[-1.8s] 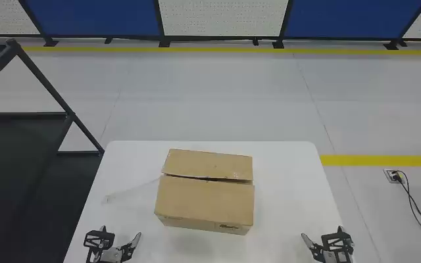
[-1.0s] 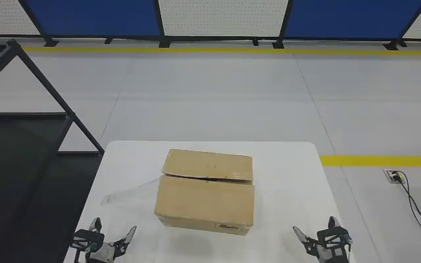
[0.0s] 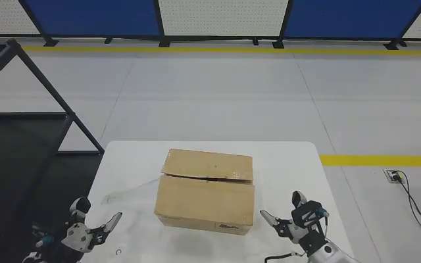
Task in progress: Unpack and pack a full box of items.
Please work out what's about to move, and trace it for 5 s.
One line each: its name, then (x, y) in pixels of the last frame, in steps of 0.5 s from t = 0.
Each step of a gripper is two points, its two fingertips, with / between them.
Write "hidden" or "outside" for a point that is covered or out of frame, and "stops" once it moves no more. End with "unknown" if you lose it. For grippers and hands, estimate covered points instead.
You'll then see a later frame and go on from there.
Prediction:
robot's left gripper: (81, 199)/(122, 215) (96, 186)/(133, 206) (99, 187)/(135, 208) (98, 188)/(134, 209) (98, 188)/(134, 209) (101, 187)/(137, 209) (113, 179)/(139, 198) (116, 181)/(142, 198) (131, 186)/(150, 193) (131, 186)/(150, 193) (134, 188)/(153, 195)
robot's right gripper: (259, 213)/(297, 193) (258, 206)/(286, 188) (255, 209)/(281, 189) (251, 213)/(275, 191) (251, 213)/(275, 191) (252, 213)/(274, 192) (266, 196)/(269, 185) (262, 198)/(264, 187) (257, 200)/(256, 188) (260, 210)/(249, 194) outside/(238, 227)

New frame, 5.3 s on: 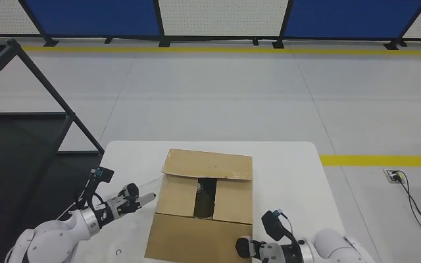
robot's left gripper: (135, 189)/(155, 196) (135, 189)/(155, 196) (135, 189)/(155, 196) (135, 189)/(155, 196) (135, 189)/(155, 196) (137, 189)/(157, 197) (138, 191)/(157, 202) (138, 191)/(157, 203) (138, 193)/(157, 206) stops
robot's right gripper: outside/(237, 244) outside/(237, 244) (238, 262)/(236, 240) outside/(237, 238) (256, 215)/(253, 188) (258, 222)/(251, 192) (236, 213)/(243, 172) (233, 200)/(245, 162) (236, 183)/(253, 145) (235, 164)/(257, 130) (234, 147)/(262, 118)

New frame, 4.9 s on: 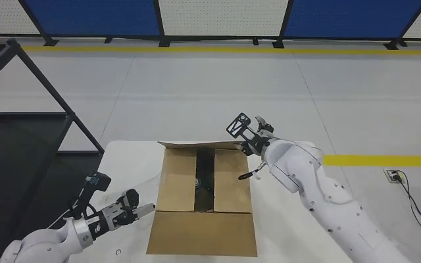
robot's left gripper: (135, 194)/(154, 207) (135, 194)/(154, 207) (135, 194)/(154, 207) (135, 194)/(154, 207) (135, 194)/(154, 207) (135, 194)/(154, 207) (135, 194)/(154, 207) (135, 194)/(154, 207) (135, 194)/(154, 207) (128, 186)/(146, 202) (126, 183)/(145, 199)
robot's right gripper: (234, 147)/(262, 118) (233, 143)/(263, 116) (231, 130)/(264, 112) (233, 133)/(266, 118) (232, 141)/(264, 128) (228, 149)/(258, 132) (227, 142)/(258, 126) (216, 119)/(248, 106) (211, 118)/(243, 103) (200, 115)/(231, 100) (201, 115)/(231, 101)

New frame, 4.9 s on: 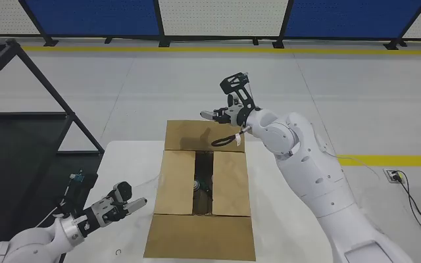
robot's left gripper: (128, 186)/(146, 202) (107, 175)/(123, 191) (106, 176)/(122, 193) (104, 182)/(116, 197) (103, 183)/(116, 196) (106, 184)/(117, 196) (107, 184)/(118, 196) (108, 184)/(119, 195) (106, 184)/(117, 193) (93, 183)/(103, 185) (94, 182)/(105, 184)
robot's right gripper: (201, 115)/(231, 100) (194, 153)/(219, 130) (195, 161)/(219, 137) (187, 173)/(203, 166) (185, 174)/(201, 171) (179, 175)/(199, 182) (176, 178)/(198, 186) (177, 175)/(192, 185) (167, 167)/(177, 178) (137, 170)/(152, 178) (137, 168)/(150, 179)

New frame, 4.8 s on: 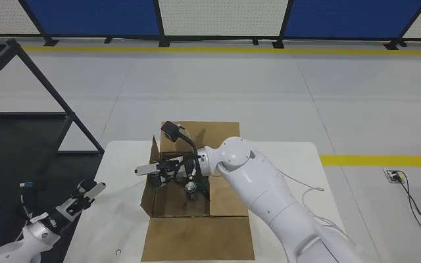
brown cardboard box: (199, 192) (200, 192) (201, 191) (203, 190) (207, 187) (207, 187) (207, 187) (207, 187) (207, 187) (204, 188) (198, 189)
spray can: (191, 191) (192, 190) (193, 190) (195, 189) (199, 186) (199, 186) (199, 186) (199, 186) (199, 186) (197, 187) (193, 188)
robot's left gripper: (93, 183)/(103, 185) (92, 182)/(103, 185) (94, 192)/(112, 204) (100, 195)/(122, 203) (102, 194)/(125, 200) (108, 197)/(133, 200) (114, 195)/(139, 198) (113, 192)/(138, 196) (110, 191)/(136, 194) stops
robot's right gripper: (137, 170)/(152, 179) (123, 173)/(140, 183) (113, 177)/(134, 186) (114, 177)/(134, 186) (124, 161)/(142, 166) (154, 145)/(167, 153) (196, 154)/(207, 162) (230, 151)/(238, 169) (247, 149)/(253, 169) (250, 151)/(257, 174) (240, 159)/(248, 178)

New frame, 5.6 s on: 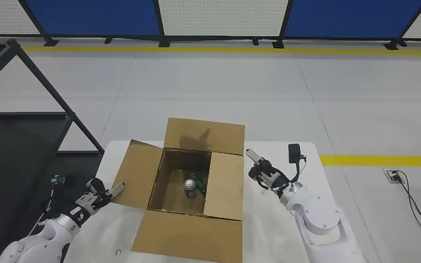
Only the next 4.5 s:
robot's left gripper: (98, 182)/(124, 185) (81, 170)/(101, 178) (123, 171)/(130, 191) (150, 179)/(159, 199) (174, 186)/(187, 196) (187, 187)/(202, 193) (187, 187)/(202, 193) (191, 187)/(207, 193) (194, 185)/(211, 189) (207, 186)/(226, 187)
robot's right gripper: (248, 150)/(253, 169) (242, 151)/(248, 169) (242, 163)/(242, 174) (237, 165)/(239, 176) (248, 174)/(244, 179) (271, 182)/(256, 182) (271, 182)/(256, 182) (312, 189)/(289, 187) (315, 190)/(292, 189) (322, 196)/(297, 194)

